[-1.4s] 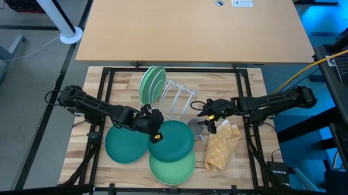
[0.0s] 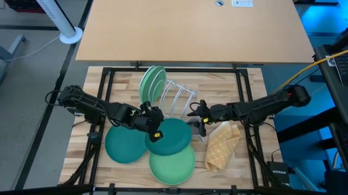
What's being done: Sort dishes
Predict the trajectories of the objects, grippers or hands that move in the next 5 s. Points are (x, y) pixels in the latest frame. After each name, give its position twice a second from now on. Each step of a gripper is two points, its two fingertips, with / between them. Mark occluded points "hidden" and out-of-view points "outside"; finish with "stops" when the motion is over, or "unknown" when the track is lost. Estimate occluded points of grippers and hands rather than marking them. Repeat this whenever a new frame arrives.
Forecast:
teal plate: (169, 136) (169, 137) (169, 138) (170, 140) (166, 139) (161, 108) (163, 92) (167, 91) (166, 95) (165, 94) (164, 92)
robot's left gripper: (163, 119)/(163, 119) (164, 119)/(164, 119) (165, 119)/(165, 119) (167, 125)/(167, 125) (157, 117)/(157, 117) (143, 105)/(143, 105) (146, 109)/(146, 109) (150, 113)/(150, 113) stops
robot's right gripper: (187, 123)/(187, 116) (186, 126)/(186, 119) (181, 128)/(182, 121) (180, 123)/(180, 122) (172, 121)/(172, 120) (168, 95)/(168, 95) (169, 80)/(169, 80) (172, 81)/(172, 81) (169, 84)/(168, 83) (169, 84)/(167, 81) (171, 76)/(169, 71)

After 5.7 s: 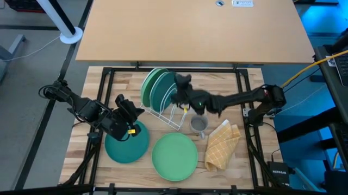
light green plate: (175, 157) (175, 157) (175, 157) (175, 157) (175, 157) (175, 157) (175, 157) (175, 157) (174, 158) (172, 163) (170, 156)
robot's left gripper: (145, 110)/(145, 110) (143, 111)/(143, 111) (145, 119)/(145, 119) (148, 125)/(148, 125) (150, 128)/(150, 128) (150, 128)/(150, 128) (150, 128)/(150, 128) (150, 128)/(150, 128) (150, 128)/(150, 128) (150, 128)/(150, 128) (142, 119)/(142, 119)
robot's right gripper: (175, 78)/(175, 74) (177, 120)/(179, 115) (183, 159)/(184, 151) (189, 155)/(192, 150) (196, 152)/(200, 148) (196, 151)/(200, 148) (195, 151)/(199, 149) (192, 153)/(196, 151) (193, 152)/(194, 152) (187, 151)/(187, 151) (184, 141)/(184, 141)

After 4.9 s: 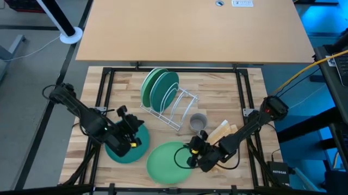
teal plate: (164, 92) (164, 92) (164, 90) (164, 88) (164, 86) (164, 84) (168, 89) (169, 91) stops
light green plate: (170, 163) (167, 130) (176, 99) (176, 94) (175, 88) (175, 82) (177, 91) (179, 96) (180, 98) stops
white wire dish rack: (170, 102) (170, 102) (170, 101) (169, 98) (169, 95) (169, 93) (173, 98) (175, 100) stops
light green plate: (156, 88) (156, 88) (155, 87) (155, 85) (155, 83) (155, 81) (161, 83) (163, 85) stops
robot's left gripper: (144, 122)/(144, 122) (137, 114)/(137, 114) (132, 111)/(132, 111) (132, 110)/(132, 110) (132, 110)/(132, 110) (133, 109)/(133, 109) (135, 111)/(135, 111) (136, 111)/(136, 111) (136, 111)/(136, 111) (136, 111)/(136, 111) (135, 115)/(135, 116)
robot's right gripper: (184, 144)/(184, 144) (182, 119)/(182, 119) (180, 88)/(180, 88) (179, 79)/(179, 79) (176, 74)/(176, 74) (174, 76)/(174, 76) (175, 76)/(175, 76) (177, 82)/(177, 82) (178, 85)/(177, 84) (179, 85)/(177, 81) (179, 86)/(178, 80)

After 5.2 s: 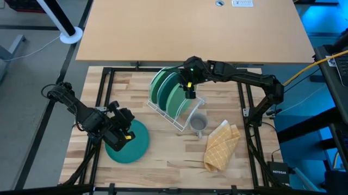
teal plate: (127, 141) (127, 141) (127, 141) (127, 141) (127, 141) (127, 141) (127, 141) (127, 141) (127, 141) (127, 143) (127, 148)
robot's left gripper: (134, 117)/(134, 117) (134, 117)/(134, 117) (134, 117)/(134, 117) (135, 118)/(135, 118) (143, 134)/(143, 134) (149, 135)/(149, 135) (152, 132)/(151, 132) (152, 133)/(148, 137) (152, 133)/(149, 136) (150, 135)/(147, 136) (143, 132)/(143, 132)
robot's right gripper: (179, 86)/(179, 80) (183, 89)/(185, 84) (187, 92)/(191, 88) (191, 93)/(196, 91) (199, 105)/(203, 102) (199, 114)/(203, 110) (201, 124)/(204, 119) (203, 131)/(206, 126) (203, 146)/(204, 140) (204, 154)/(205, 147) (202, 148)/(203, 141)

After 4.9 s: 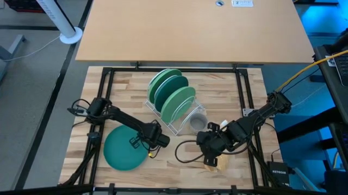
teal plate: (126, 147) (132, 151) (150, 151) (177, 142) (189, 119) (198, 109) (200, 102) (200, 100) (201, 104) stops
robot's left gripper: (145, 133)/(144, 133) (141, 130)/(141, 130) (142, 128)/(142, 128) (162, 124)/(162, 124) (161, 102)/(161, 102) (170, 104)/(170, 104) (174, 100)/(174, 100) (174, 97)/(174, 97) (174, 101)/(174, 101) stops
robot's right gripper: (202, 150)/(203, 143) (213, 133)/(214, 127) (215, 136)/(216, 129) (219, 142)/(218, 135) (229, 154)/(227, 147) (229, 155)/(227, 148) (227, 153)/(226, 147) (225, 152)/(224, 145) (221, 148)/(220, 142) (209, 130)/(214, 123) (213, 127)/(218, 120)

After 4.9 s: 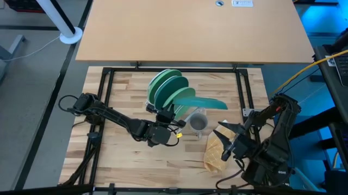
teal plate: (200, 103) (200, 106) (198, 106) (196, 111) (193, 115) (190, 119) (185, 118) stops
gray mug: (198, 123) (198, 123) (198, 125) (199, 126) (199, 127) (199, 129) stops
robot's left gripper: (174, 101)/(174, 101) (174, 102)/(174, 102) (173, 105)/(173, 105) (172, 113)/(173, 113) (173, 122)/(174, 123) (172, 132)/(173, 134) (169, 139)/(171, 141) (168, 141)/(170, 143) (166, 135)/(167, 137) (150, 119)/(152, 121) (133, 105)/(134, 108)
robot's right gripper: (214, 130)/(218, 123) (206, 108)/(211, 102) (205, 101)/(206, 98) (205, 103)/(206, 101) (202, 108)/(202, 107) (196, 111)/(195, 110) (190, 110)/(190, 108) (190, 110)/(189, 106) (190, 105)/(190, 98) (206, 101)/(207, 93) (213, 110)/(215, 102)

